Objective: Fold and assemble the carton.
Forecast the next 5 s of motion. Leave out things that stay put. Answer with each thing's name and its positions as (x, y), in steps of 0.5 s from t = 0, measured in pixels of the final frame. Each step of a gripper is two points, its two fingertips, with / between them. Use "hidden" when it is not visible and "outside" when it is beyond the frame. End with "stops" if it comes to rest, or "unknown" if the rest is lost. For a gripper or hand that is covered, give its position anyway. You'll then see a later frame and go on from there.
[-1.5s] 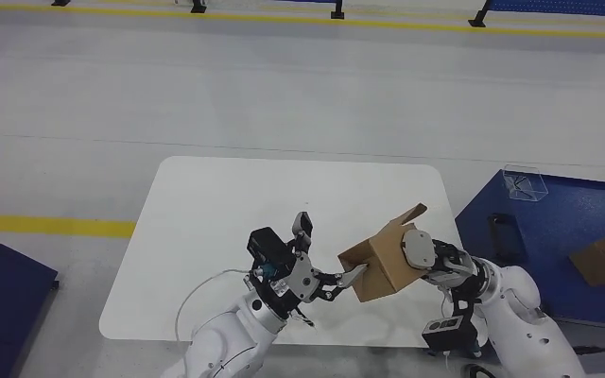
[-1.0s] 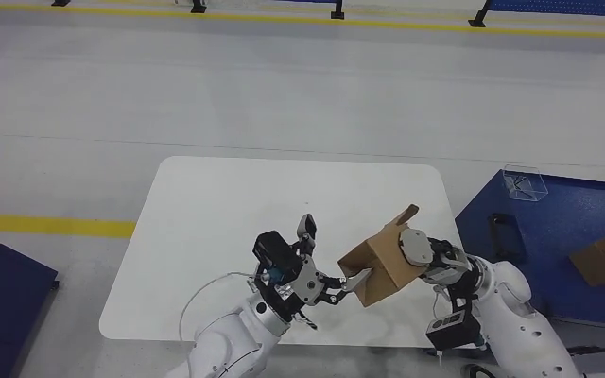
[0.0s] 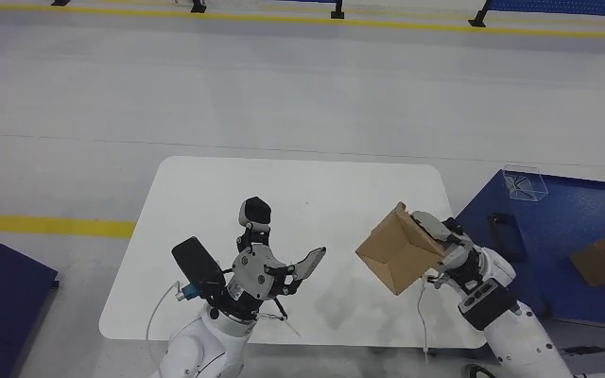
brown cardboard carton: (399, 249) (395, 248) (391, 247) (377, 251) (348, 263) (340, 269) (332, 276) stops
robot's right gripper: (413, 224)/(414, 223) (380, 235)/(380, 235) (377, 244)/(376, 243) (371, 241)/(370, 241) (334, 263)/(334, 263) (338, 263)/(302, 265) (383, 250)/(380, 212) (403, 278)/(423, 217) (417, 283)/(430, 203) (393, 284)/(386, 217) (391, 288)/(384, 222)

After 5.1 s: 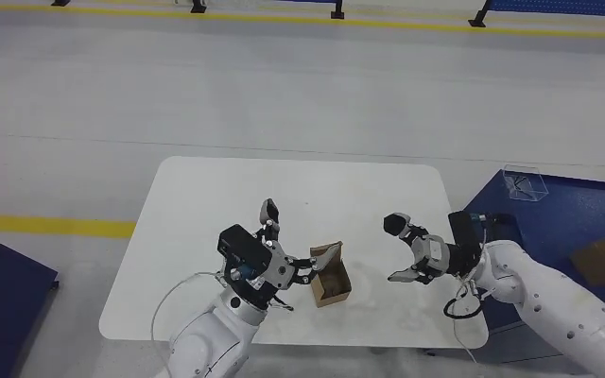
brown cardboard carton: (330, 277) (330, 277) (330, 277) (330, 277) (333, 276) (335, 275) (336, 274) (336, 272) (336, 271) (336, 271) (347, 268)
robot's left gripper: (277, 199)/(342, 248) (276, 218)/(333, 248) (270, 229)/(322, 256) (261, 237)/(312, 264) (275, 246)/(321, 278) (281, 244)/(327, 275) (289, 246)/(332, 278) (292, 244)/(335, 275) (310, 232)/(347, 271) (326, 242)/(341, 258) (341, 252)/(341, 252)
robot's right gripper: (391, 281)/(385, 219) (429, 217)/(405, 207) (441, 176)/(411, 193) (383, 219)/(398, 227) (354, 261)/(387, 251) (344, 269)/(377, 257) (341, 272)/(374, 259) (342, 265)/(374, 252) (363, 243)/(392, 234) (371, 251)/(400, 244) (373, 243)/(402, 240)

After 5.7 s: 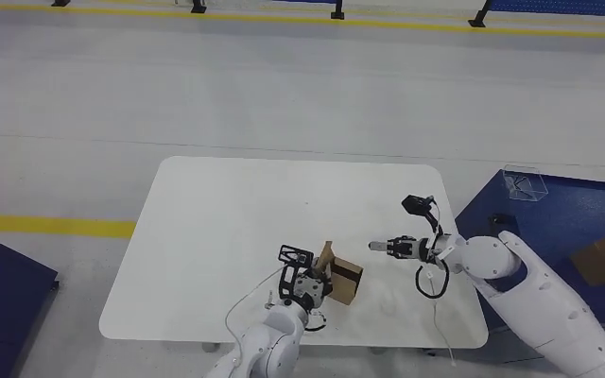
robot's left gripper: (326, 262)/(331, 264) (310, 263)/(359, 286) (304, 261)/(353, 281) (308, 258)/(357, 279) (315, 244)/(363, 275) (338, 257)/(373, 309) (345, 266)/(377, 322) (340, 264)/(372, 318) (339, 257)/(371, 311) (346, 259)/(375, 315) (349, 265)/(375, 322)
robot's right gripper: (368, 245)/(401, 247) (345, 262)/(380, 258) (342, 262)/(378, 258) (343, 259)/(379, 254) (348, 256)/(383, 252) (349, 263)/(384, 259) (347, 267)/(382, 261) (352, 258)/(386, 256) (377, 270)/(414, 272) (359, 275)/(395, 275) (357, 273)/(393, 272)

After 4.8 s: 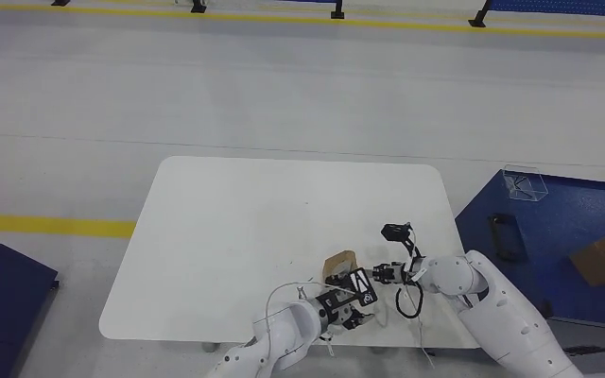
brown cardboard carton: (342, 276) (344, 278) (344, 278) (343, 279) (342, 279) (341, 280) (340, 280) (341, 279) (343, 277) (347, 272) (352, 267)
robot's left gripper: (348, 264)/(375, 321) (347, 265)/(373, 321) (348, 265)/(375, 321) (350, 266)/(377, 322) (349, 268)/(377, 323) (348, 268)/(375, 323) (347, 268)/(375, 323) (339, 249)/(374, 300) (332, 248)/(347, 304) (331, 256)/(342, 302) (338, 249)/(351, 288)
robot's right gripper: (357, 274)/(393, 273) (363, 261)/(396, 266) (363, 269)/(393, 270) (359, 271)/(390, 271) (358, 272)/(389, 273) (357, 270)/(388, 271) (355, 277)/(386, 277) (359, 269)/(389, 271) (375, 260)/(404, 265) (377, 260)/(406, 266) (385, 246)/(408, 257)

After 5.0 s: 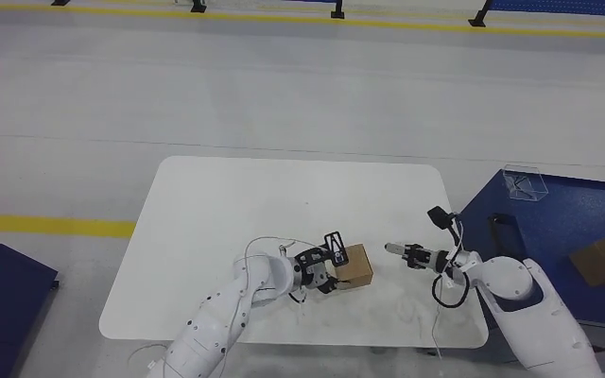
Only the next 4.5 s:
brown cardboard carton: (352, 267) (343, 274) (334, 280) (338, 280) (344, 279) (351, 277) stops
robot's left gripper: (338, 249)/(351, 288) (335, 245)/(349, 284) (335, 261)/(330, 301) (356, 249)/(352, 307) (362, 247)/(376, 281) (368, 272)/(368, 273) (365, 274)/(365, 274) (367, 272)/(367, 273) (367, 270)/(367, 271) (358, 243)/(365, 257)
robot's right gripper: (385, 246)/(408, 257) (383, 250)/(408, 258) (391, 245)/(421, 252) (399, 242)/(429, 250) (396, 246)/(426, 255) stops

